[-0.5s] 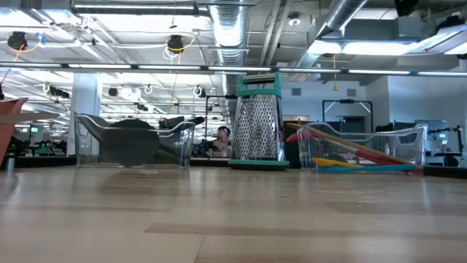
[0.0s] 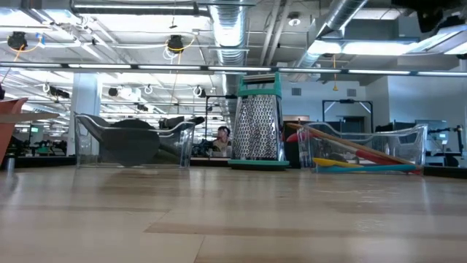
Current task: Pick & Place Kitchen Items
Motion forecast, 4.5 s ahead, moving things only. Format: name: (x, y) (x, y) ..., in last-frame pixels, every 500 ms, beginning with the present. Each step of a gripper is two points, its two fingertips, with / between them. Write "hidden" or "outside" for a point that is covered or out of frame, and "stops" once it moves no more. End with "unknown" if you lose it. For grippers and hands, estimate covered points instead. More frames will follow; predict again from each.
robot's left gripper: outside outside outside (104, 27)/(104, 27) (106, 43)/(105, 43) stops
robot's right gripper: outside outside outside (387, 36)/(387, 36) (385, 54)/(385, 54) stops

